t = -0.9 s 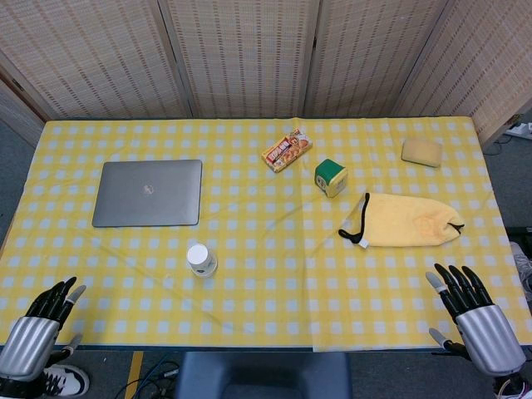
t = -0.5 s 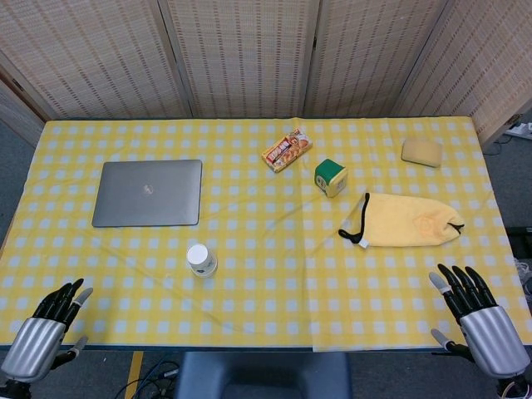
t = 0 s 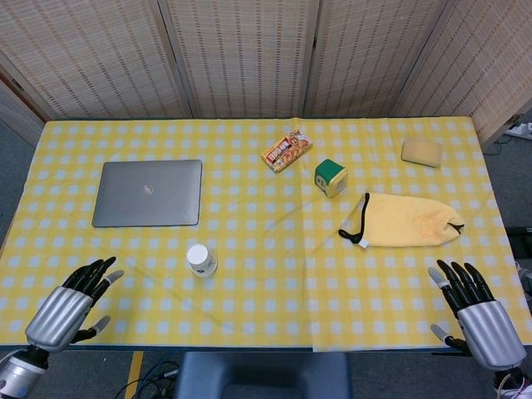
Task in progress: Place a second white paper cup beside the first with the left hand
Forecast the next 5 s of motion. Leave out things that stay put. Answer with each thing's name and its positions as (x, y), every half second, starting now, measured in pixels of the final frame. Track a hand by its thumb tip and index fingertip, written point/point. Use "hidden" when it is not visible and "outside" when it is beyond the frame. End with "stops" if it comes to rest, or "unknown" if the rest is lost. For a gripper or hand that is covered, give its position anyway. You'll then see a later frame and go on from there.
white paper cup: (201, 259) (201, 259) (201, 259) (201, 259) (201, 259) (201, 260) (201, 261) (199, 260) (182, 253) (164, 251) (149, 256)
left robot hand: (109, 317)/(123, 272) (133, 289)/(151, 249) (155, 275)/(175, 239) (175, 272)/(195, 238) (187, 271)/(207, 241) (189, 269)/(208, 244) (192, 268)/(208, 244) (190, 267)/(205, 243) (173, 263)/(188, 237) (154, 262)/(168, 235) (138, 265)/(149, 239)
right robot hand: (431, 325)/(429, 268) (431, 321)/(429, 263) (433, 318)/(431, 260) (436, 316)/(434, 258) (439, 316)/(438, 257) (439, 315)/(441, 257) (439, 316)/(440, 258) (440, 317)/(440, 258) (439, 318)/(440, 259) (438, 318)/(437, 260) (434, 316)/(432, 259)

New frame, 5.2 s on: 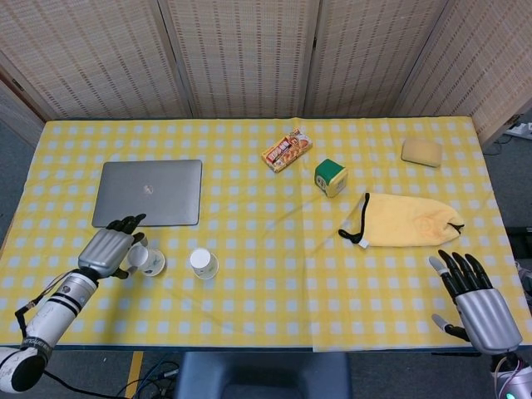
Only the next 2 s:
left robot hand: (136, 267)/(146, 242) (141, 269)/(155, 237) (136, 275)/(151, 227) (69, 295)/(65, 242) (48, 321)/(36, 272)
right robot hand: (432, 315)/(430, 257) (431, 314)/(427, 256) (434, 318)/(433, 261) (431, 321)/(427, 263) (425, 322)/(418, 265)

